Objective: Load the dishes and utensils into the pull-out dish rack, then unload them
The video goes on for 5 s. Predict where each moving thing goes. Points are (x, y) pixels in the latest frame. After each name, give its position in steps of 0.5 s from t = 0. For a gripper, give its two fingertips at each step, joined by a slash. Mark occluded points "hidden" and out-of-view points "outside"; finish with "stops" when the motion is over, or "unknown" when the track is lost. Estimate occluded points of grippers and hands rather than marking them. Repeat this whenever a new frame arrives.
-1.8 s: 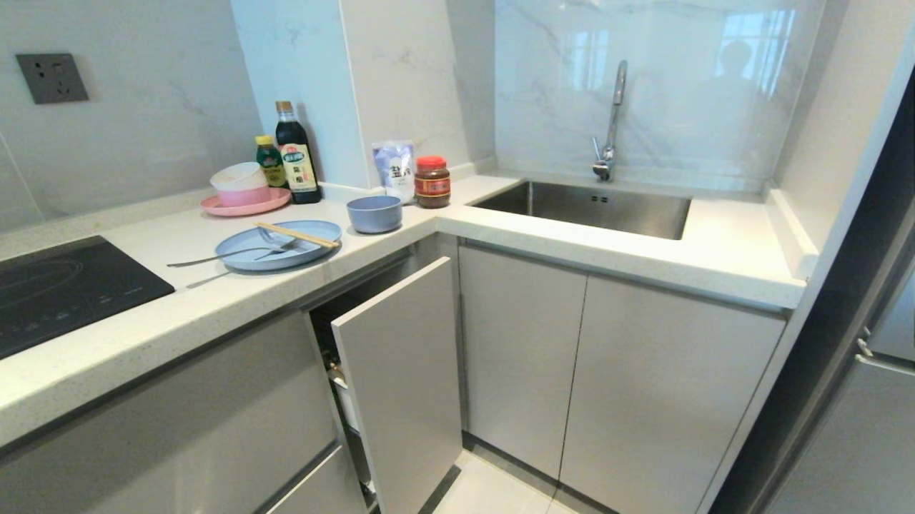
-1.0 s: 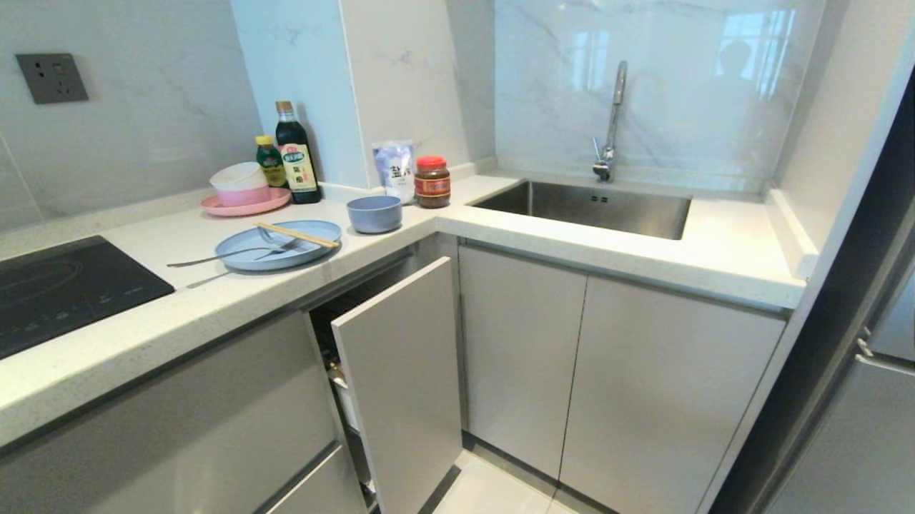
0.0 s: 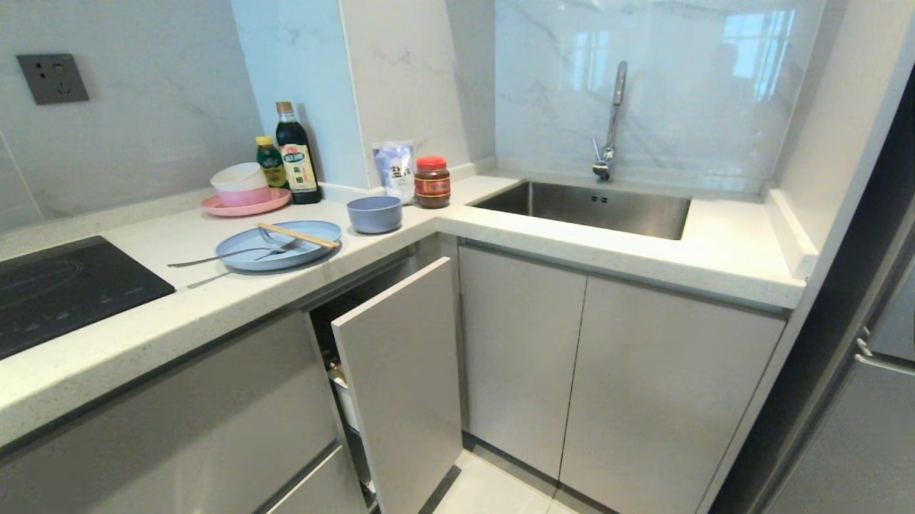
pull-out dish rack drawer: (397, 383) (397, 383) (397, 383) (397, 383) (397, 383) (398, 383) (400, 384) (408, 388) (421, 394) (434, 399) (447, 405)
robot's left gripper: outside outside (237, 141)/(239, 141) (329, 242)/(330, 242) (358, 281)/(359, 281) (360, 300)/(361, 300) (362, 306)/(363, 306) (374, 311)/(375, 311) (400, 326)/(401, 326) (436, 336)/(437, 336) (464, 362)/(465, 362)

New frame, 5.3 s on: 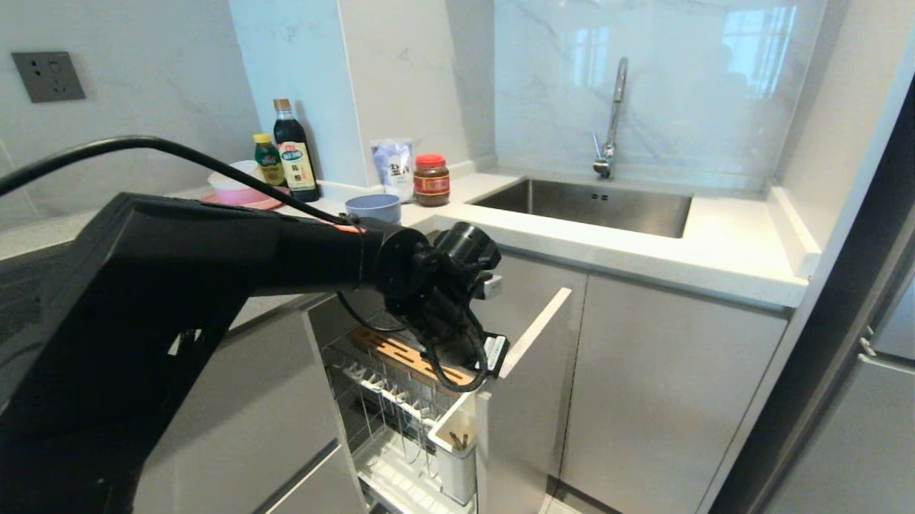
wooden chopstick: hidden hidden hidden (299, 233) (299, 233) (299, 233) (299, 233) (299, 233) (295, 229) (288, 223) (268, 205)
wooden chopstick: hidden hidden hidden (296, 236) (296, 236) (296, 236) (296, 236) (296, 236) (291, 231) (284, 225) (263, 208)
blue plate: hidden hidden (279, 246) (279, 246) (279, 246) (279, 246) (279, 246) (279, 246) (274, 242) (267, 236) (246, 220)
metal fork: hidden hidden hidden (233, 254) (233, 254) (233, 254) (233, 254) (233, 254) (227, 250) (219, 245) (192, 230)
robot's left gripper: (487, 380)/(488, 380) (495, 384)/(496, 384) (460, 339)/(461, 339) (317, 201)/(318, 200) outside outside outside outside stops

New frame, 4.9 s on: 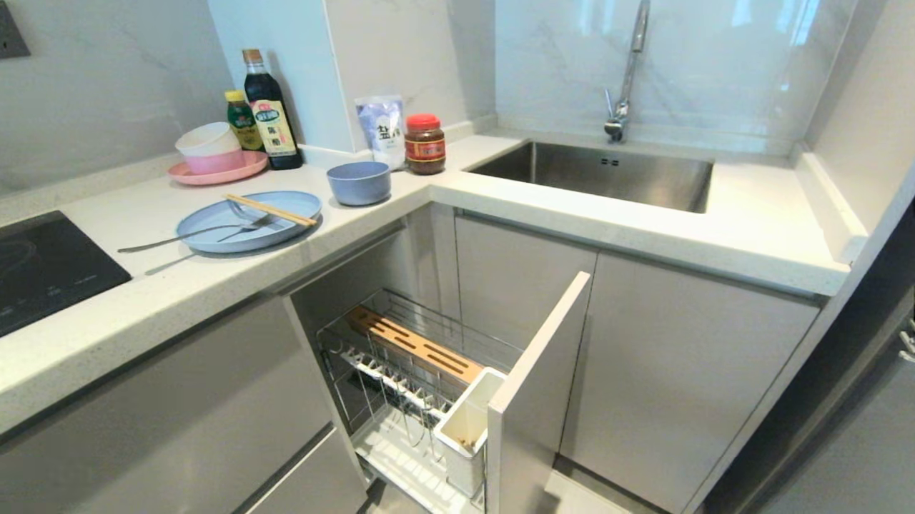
pull-out dish rack drawer: (459, 398) (457, 387) (453, 374) (450, 366) stops
wooden chopstick: (272, 208) (239, 185) (194, 158) (167, 144) stops
wooden chopstick: (267, 211) (234, 188) (189, 161) (160, 147) stops
blue plate: (250, 223) (214, 199) (167, 176) (137, 164) stops
metal fork: (197, 233) (154, 215) (100, 196) (76, 183) stops
robot's left gripper: outside outside outside outside outside outside outside outside (76, 77)/(77, 76) (110, 128)/(112, 127) (119, 145)/(138, 136)

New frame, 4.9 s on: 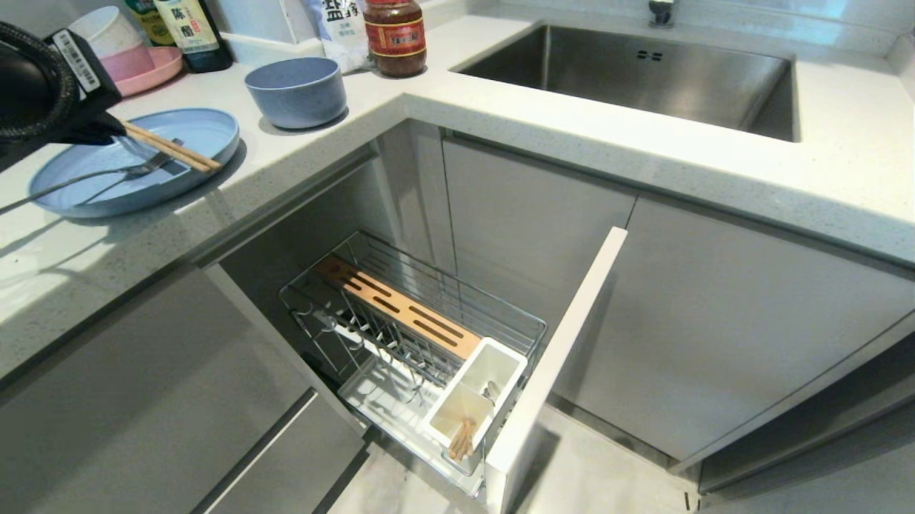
wooden chopstick: (167, 144) (167, 144) (167, 144) (167, 144) (167, 144) (164, 144) (162, 143) (91, 96) (123, 112) (208, 160) (251, 264)
robot's left gripper: (121, 140)/(129, 137) (116, 166)/(184, 138) (127, 176)/(215, 142) (135, 181)/(229, 145) (147, 179)/(222, 150) (182, 164)/(187, 162) (176, 161)/(181, 159) (111, 117)/(117, 114) (125, 72)/(131, 68) (246, 141)/(252, 138) (287, 276)/(293, 276)

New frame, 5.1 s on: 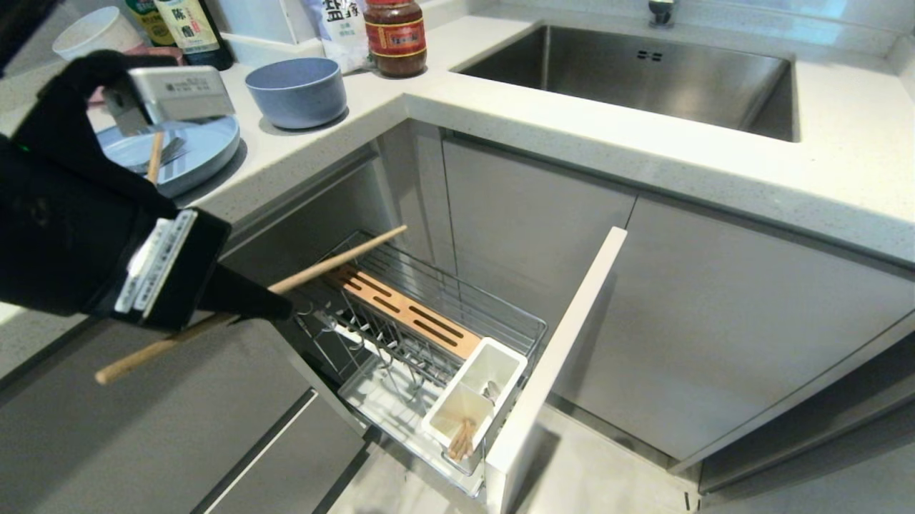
wooden chopstick: (253, 304) (288, 389) (355, 420) (386, 430) (408, 434) (418, 434) (425, 433) (426, 431) (427, 426) (427, 421) (427, 418)
robot's left gripper: (284, 320)/(289, 321) (302, 408)/(306, 412) (346, 437)/(349, 442) (378, 447)/(381, 451) (399, 447)/(402, 451) (412, 449)/(414, 453) (421, 450)/(423, 454) (416, 444)/(430, 465) (406, 426)/(441, 477) (389, 397)/(435, 458) (349, 360)/(379, 389)

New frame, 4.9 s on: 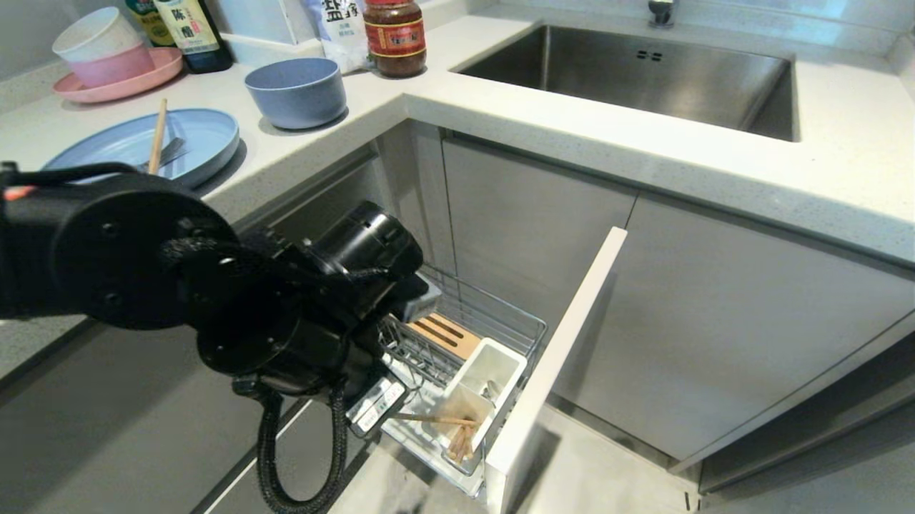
robot's left gripper: (361, 374)/(395, 412) (356, 289)/(358, 289) (291, 134)/(293, 133) (104, 56)/(106, 55) (47, 104)/(49, 104) (75, 141)/(137, 125) (99, 163)/(194, 142) (119, 178)/(223, 157) (124, 180)/(230, 158) (147, 178)/(214, 165) (176, 171)/(182, 169)

